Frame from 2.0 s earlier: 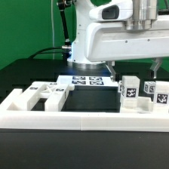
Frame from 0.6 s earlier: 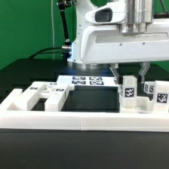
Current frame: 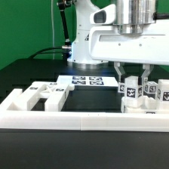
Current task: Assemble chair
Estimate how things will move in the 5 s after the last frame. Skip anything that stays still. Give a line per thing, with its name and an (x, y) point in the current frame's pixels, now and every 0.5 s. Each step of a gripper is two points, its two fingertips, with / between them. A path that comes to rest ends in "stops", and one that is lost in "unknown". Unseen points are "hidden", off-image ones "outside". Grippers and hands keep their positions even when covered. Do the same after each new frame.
gripper: (127, 83)/(140, 84) (131, 82)/(139, 85) (129, 81)/(143, 86) (123, 82)/(152, 85) (121, 84)/(152, 84) (120, 86)/(150, 85) (128, 86)/(141, 85) (128, 86)/(142, 86) (131, 85)/(141, 88) (132, 85)/(139, 88) (126, 84)/(149, 89)

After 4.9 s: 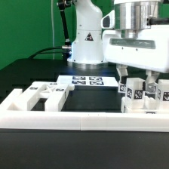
gripper: (128, 84)/(145, 89) (121, 86)/(151, 88) (120, 87)/(151, 87) (120, 88)/(148, 86) (128, 88)/(141, 87) (128, 87)/(141, 88) (131, 87)/(140, 89) (128, 86)/(144, 90) (122, 86)/(150, 89) (120, 87)/(151, 88) (118, 89)/(148, 87)

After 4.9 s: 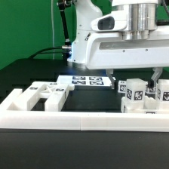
white chair leg: (135, 94) (133, 94) (132, 94) (133, 94) (135, 94) (135, 94) (135, 94) (135, 94) (134, 94) (132, 94) (128, 94)
white chair seat with attached leg: (148, 104) (147, 104) (147, 104) (147, 104) (148, 104) (148, 104) (148, 104) (148, 104) (147, 104) (146, 105) (143, 105)
gripper: (118, 88)/(149, 87) (126, 88)/(140, 88) (126, 88)/(140, 88) (130, 87)/(141, 90) (132, 87)/(140, 90) (124, 86)/(149, 90) (119, 88)/(150, 88) (120, 89)/(148, 87) (127, 89)/(139, 88) (126, 88)/(140, 88) (122, 87)/(135, 89)

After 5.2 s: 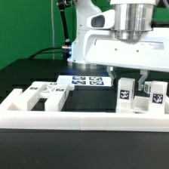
white chair leg: (126, 94) (126, 94) (126, 94) (126, 94) (126, 94) (126, 94) (127, 94) (127, 94) (126, 90) (119, 71) (115, 74)
white chair seat with attached leg: (142, 105) (142, 105) (142, 105) (142, 105) (142, 105) (142, 105) (142, 105) (141, 104) (140, 101) (135, 84) (130, 87)
gripper: (120, 86)/(134, 88) (114, 79)/(143, 82) (113, 77)/(142, 79) (115, 76)/(144, 78) (114, 91)/(143, 93) (113, 99)/(141, 101) (110, 104)/(137, 107) (117, 105)/(130, 106) (116, 103)/(130, 105) (111, 81)/(125, 82) (107, 81)/(121, 82)

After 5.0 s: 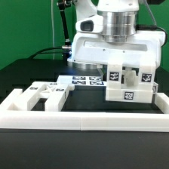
white chair leg: (115, 74) (103, 81) (98, 87) (94, 94) (91, 101) stops
white chair seat with attached leg: (130, 87) (119, 87) (114, 87) (112, 88) (110, 88) stops
gripper: (107, 81)/(121, 82) (99, 76)/(111, 78) (96, 75)/(108, 78) (91, 75)/(103, 79) (85, 75)/(107, 82) (78, 78)/(102, 85) (72, 77)/(95, 83) (70, 68)/(94, 74) (68, 73)/(95, 78) (68, 76)/(96, 79) (63, 75)/(92, 75)

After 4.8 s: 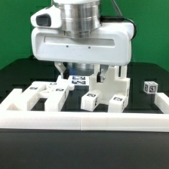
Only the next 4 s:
gripper: (68, 78)/(97, 81) (56, 76)/(86, 76) (49, 81)/(78, 82) (44, 84)/(72, 85) (40, 90)/(68, 91) (42, 96)/(69, 97) (43, 99)/(70, 100) (43, 101)/(68, 102) (50, 101)/(61, 102)

